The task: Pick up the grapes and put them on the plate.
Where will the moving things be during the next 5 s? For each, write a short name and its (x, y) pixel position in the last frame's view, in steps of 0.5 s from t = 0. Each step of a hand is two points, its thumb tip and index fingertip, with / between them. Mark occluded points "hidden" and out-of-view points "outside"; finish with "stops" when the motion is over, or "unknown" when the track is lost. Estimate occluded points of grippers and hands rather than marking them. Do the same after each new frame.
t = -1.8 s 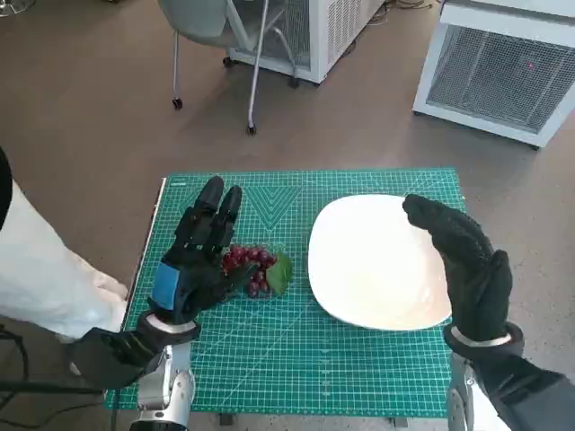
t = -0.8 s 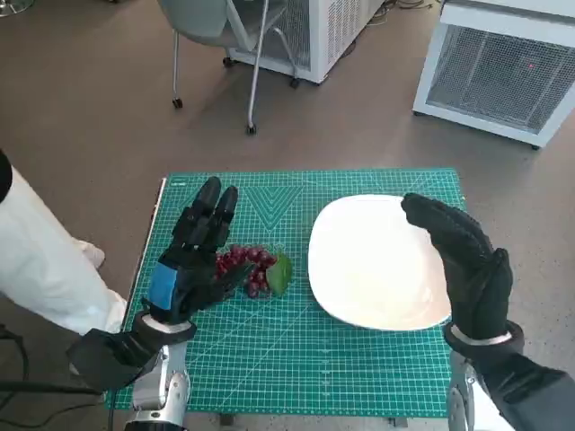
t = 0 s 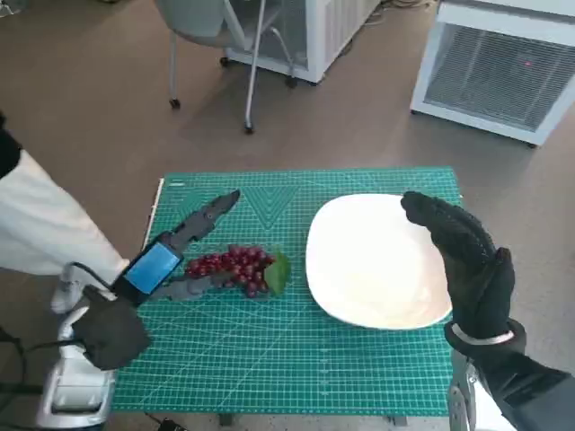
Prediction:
left robot hand: (230, 276)/(238, 192) (225, 288)/(247, 216) (230, 288)/(255, 227) (237, 287)/(261, 227) (240, 285)/(262, 224) (240, 283)/(260, 226) (241, 284)/(260, 229) (241, 282)/(260, 229) (241, 280)/(259, 227) stops

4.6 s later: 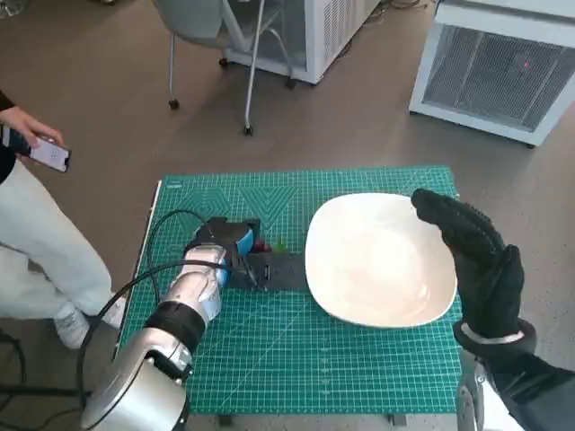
bunch of red grapes with green leaf: (242, 262) (241, 262) (241, 262) (241, 262) (241, 262) (240, 261) (240, 257) (241, 255) (240, 250) (238, 245) (239, 241)
smartphone: (35, 148) (43, 144) (51, 139) stops
left robot hand: (240, 277)/(258, 224) (239, 276)/(259, 230) (239, 275)/(260, 235) (239, 275)/(261, 236) (239, 275)/(261, 236) (238, 273)/(259, 232) (238, 270)/(259, 228) (239, 267)/(260, 228) (239, 262)/(262, 222) (238, 256)/(261, 217) (240, 252)/(263, 212)
right robot hand: (512, 247)/(416, 193) (512, 247)/(416, 193) (512, 246)/(417, 193) (514, 247)/(418, 193) (515, 245)/(418, 192) (516, 242)/(418, 189) (514, 237)/(417, 186) (512, 235)/(415, 184) (510, 233)/(412, 182) stops
human hand: (36, 146)/(63, 142) (46, 142)/(70, 137) (56, 137)/(77, 132) (57, 136)/(78, 131) (57, 138)/(77, 132) (53, 139)/(75, 134) (51, 137)/(71, 132) stops

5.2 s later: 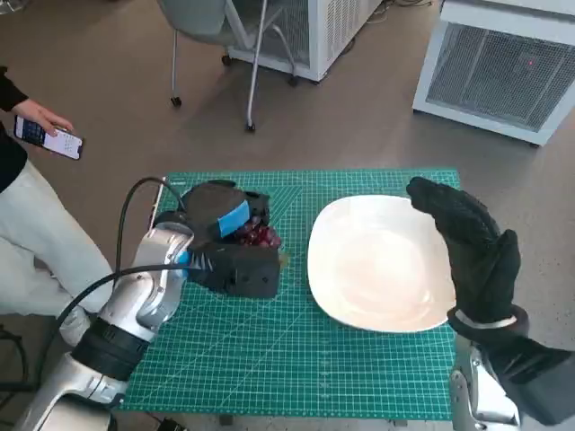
bunch of red grapes with green leaf: (240, 240) (243, 234) (245, 230) (295, 200) (368, 195) (390, 200) (383, 210) (380, 215) (375, 232) (372, 247) (371, 255)
left robot hand: (241, 251)/(265, 210) (244, 246)/(270, 203) (247, 242)/(273, 196) (298, 215)/(326, 160) (372, 209)/(413, 151) (394, 214)/(437, 160) (388, 222)/(428, 173) (384, 225)/(425, 175) (377, 236)/(419, 187) (343, 234)/(379, 175) (294, 220)/(320, 143)
right robot hand: (509, 231)/(411, 181) (509, 232)/(411, 181) (510, 232)/(411, 181) (521, 235)/(420, 180) (551, 254)/(443, 187) (569, 267)/(461, 192) (573, 267)/(468, 189) (572, 266)/(467, 189) (569, 265)/(464, 189) (564, 261)/(459, 188) (556, 256)/(454, 185)

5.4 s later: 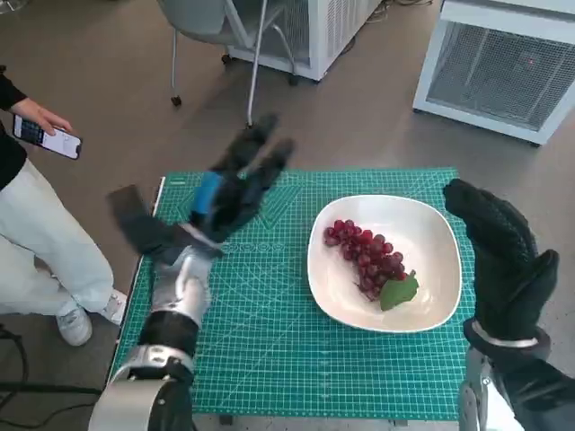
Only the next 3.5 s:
left robot hand: (254, 208)/(272, 117) (251, 221)/(258, 136) (249, 234)/(244, 154) (246, 238)/(239, 159) (244, 240)/(236, 160) (242, 241)/(233, 161) stops
right robot hand: (551, 251)/(449, 183) (545, 247)/(441, 182) (539, 243)/(434, 182) (539, 242)/(433, 181) (541, 241)/(434, 181) (543, 240)/(435, 181) (545, 242)/(436, 182) (546, 243)/(438, 183)

